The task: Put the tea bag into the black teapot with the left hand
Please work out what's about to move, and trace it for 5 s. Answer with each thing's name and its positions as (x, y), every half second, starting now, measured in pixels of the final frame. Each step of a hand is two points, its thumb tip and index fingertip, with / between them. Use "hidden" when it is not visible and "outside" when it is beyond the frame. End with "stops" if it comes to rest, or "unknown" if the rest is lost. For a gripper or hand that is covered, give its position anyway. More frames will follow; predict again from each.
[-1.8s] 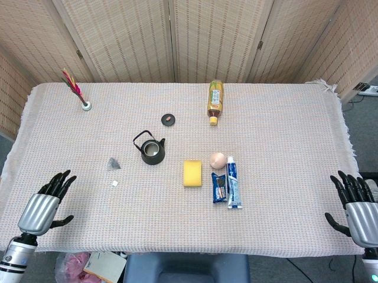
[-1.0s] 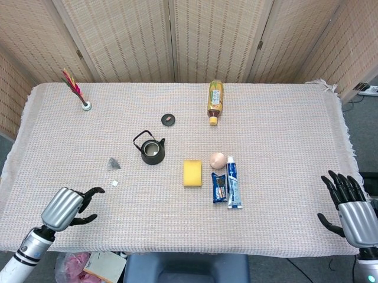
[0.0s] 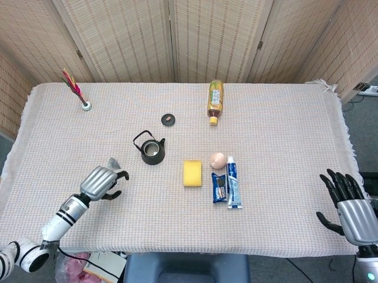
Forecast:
grey pyramid tea bag: (113, 165) (113, 165) (113, 165) (113, 165) (113, 165) (113, 165) (113, 165) (113, 165) (113, 164) (127, 169) (142, 164)
left robot hand: (121, 192)/(128, 179) (119, 191)/(125, 180) (117, 191)/(122, 181) (115, 190)/(119, 181) (115, 189)/(117, 181) (115, 188)/(115, 183) (114, 188)/(114, 184) (113, 185)/(112, 182) (114, 178)/(113, 175) (123, 164)/(123, 160) (137, 151)/(138, 147)

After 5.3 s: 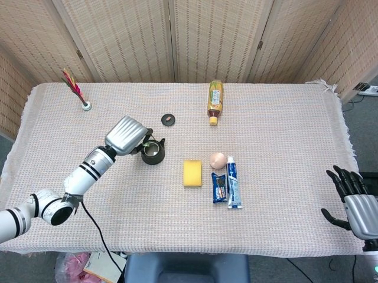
grey pyramid tea bag: (136, 150) (160, 153) (151, 149) stops
left robot hand: (143, 146)/(145, 142) (149, 140)/(150, 136) (152, 143)/(153, 139) (158, 154)/(159, 151) (159, 168)/(164, 159) (159, 180)/(178, 153) (147, 172)/(158, 155) (145, 168)/(154, 154) (148, 168)/(156, 154) (146, 166)/(155, 153) (142, 164)/(151, 150)
right robot hand: (322, 209)/(327, 171) (328, 206)/(335, 167) (332, 205)/(341, 166) (332, 206)/(341, 167) (330, 208)/(338, 170) (330, 210)/(338, 171) (327, 212)/(334, 173) (327, 211)/(334, 172) stops

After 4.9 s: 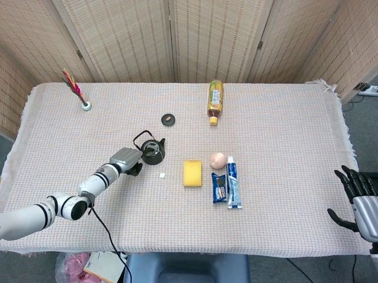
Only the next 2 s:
left robot hand: (142, 164)/(151, 150) (141, 165)/(152, 151) (145, 164)/(153, 150) (121, 168)/(133, 145) (85, 188)/(88, 157)
right robot hand: (328, 209)/(334, 170) (328, 209)/(335, 171) (329, 210)/(336, 171) (328, 214)/(334, 175) (323, 216)/(327, 178)

